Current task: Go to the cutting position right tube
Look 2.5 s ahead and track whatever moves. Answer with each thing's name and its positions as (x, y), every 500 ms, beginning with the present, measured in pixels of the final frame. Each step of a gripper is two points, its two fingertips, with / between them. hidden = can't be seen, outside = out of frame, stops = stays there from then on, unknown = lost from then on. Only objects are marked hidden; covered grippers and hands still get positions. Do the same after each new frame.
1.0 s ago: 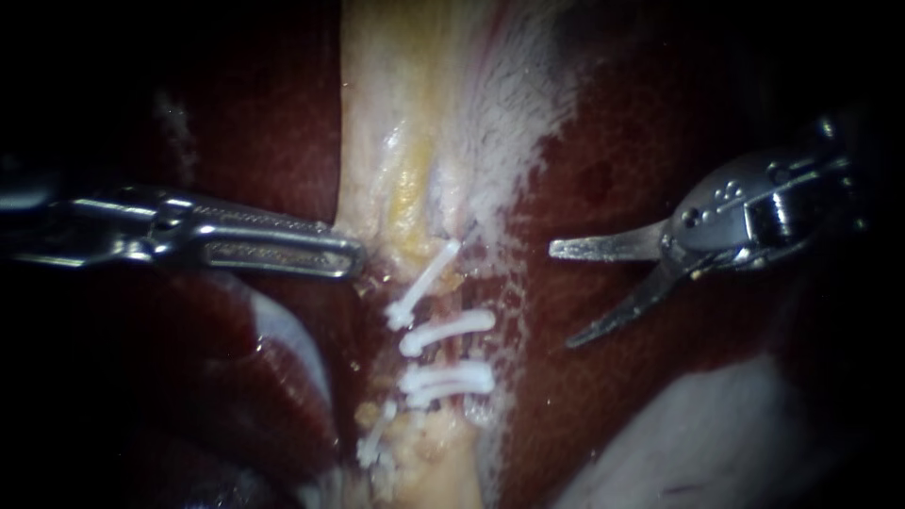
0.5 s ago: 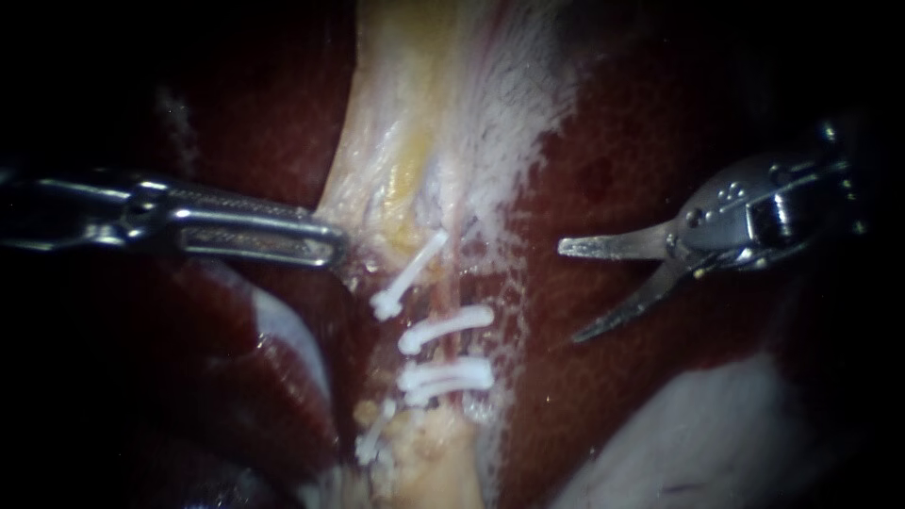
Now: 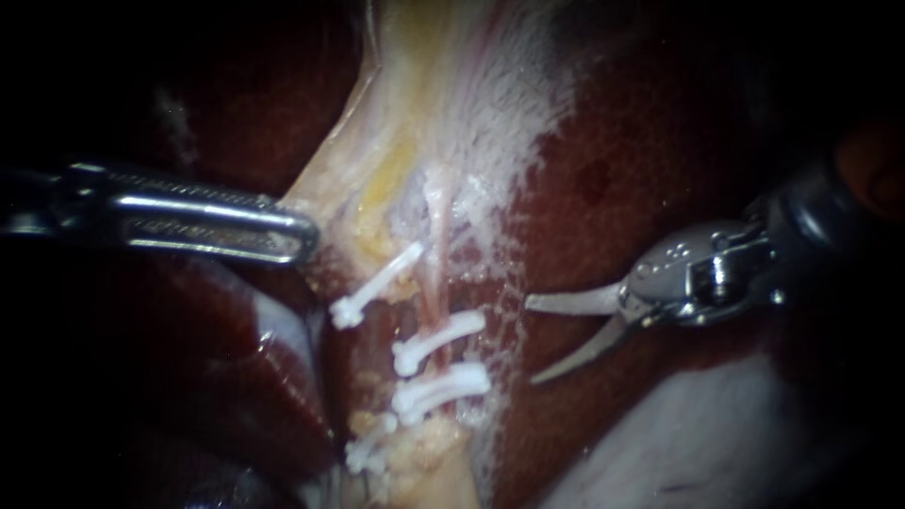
right gripper: (526, 301)/(532, 380) (472, 325)/(473, 398) (445, 348)/(442, 387) (426, 374)/(423, 384) (406, 378)/(403, 385) (403, 379)/(399, 387)

